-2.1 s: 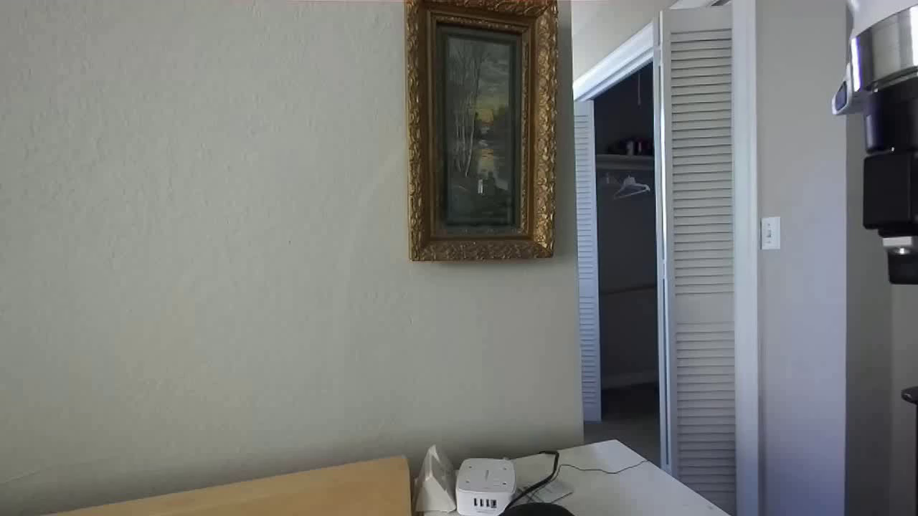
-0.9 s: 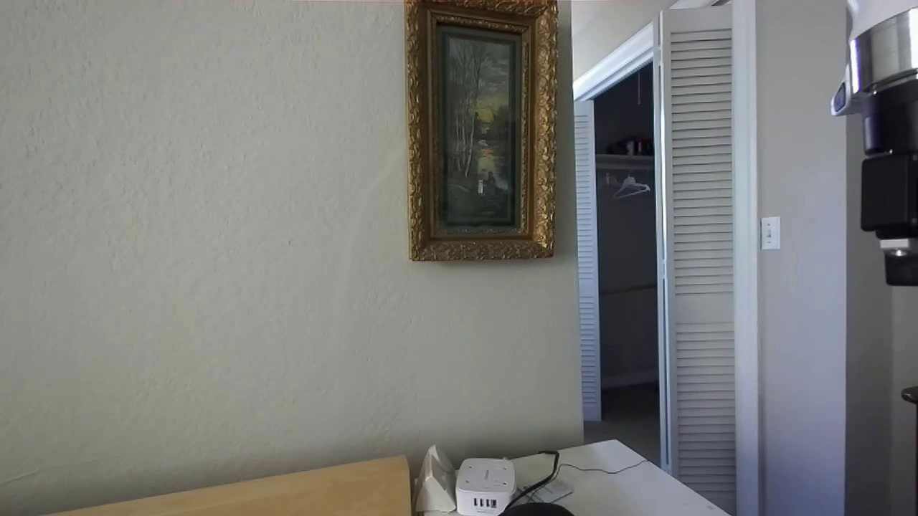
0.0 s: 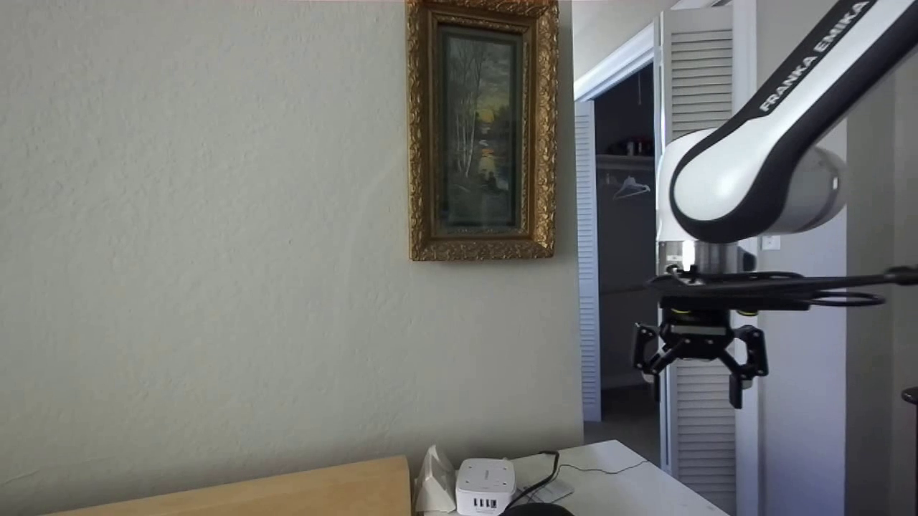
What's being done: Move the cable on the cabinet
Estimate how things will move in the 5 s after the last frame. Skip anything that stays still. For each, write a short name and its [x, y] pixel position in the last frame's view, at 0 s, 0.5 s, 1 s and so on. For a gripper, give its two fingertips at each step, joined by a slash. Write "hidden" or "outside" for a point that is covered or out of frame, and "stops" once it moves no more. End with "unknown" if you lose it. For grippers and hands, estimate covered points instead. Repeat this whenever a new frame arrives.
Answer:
thin black cable: [597, 469] [597, 469] [597, 469] [597, 469] [597, 469] [597, 469] [597, 469] [597, 469] [597, 468] [595, 465] [583, 455]
gripper: [734, 405]/[661, 400] [668, 399]/[608, 391] [650, 412]/[598, 401] [648, 413]/[598, 403] [629, 452]/[582, 436] [618, 469]/[574, 451] [611, 475]/[569, 456] [600, 481]/[568, 464] [586, 481]/[567, 471] [573, 472]/[569, 469] [562, 458]/[562, 458]

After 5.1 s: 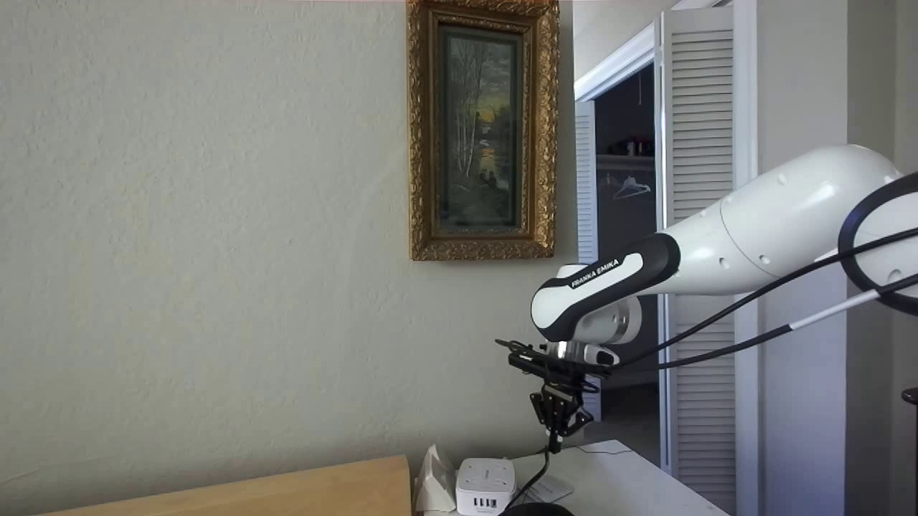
thin black cable: [579, 451] [570, 450] [561, 449] [553, 450] [550, 464] [549, 478] [569, 476] [599, 475] [614, 477] stops
gripper: [558, 453]/[557, 452] [544, 430]/[544, 429] [535, 435]/[534, 434] [519, 446]/[518, 445] [502, 464]/[501, 464] [478, 481]/[476, 481] [482, 508]/[469, 507] [495, 467]/[454, 463] [521, 406]/[468, 399] [573, 375]/[516, 373] [636, 368]/[574, 377]

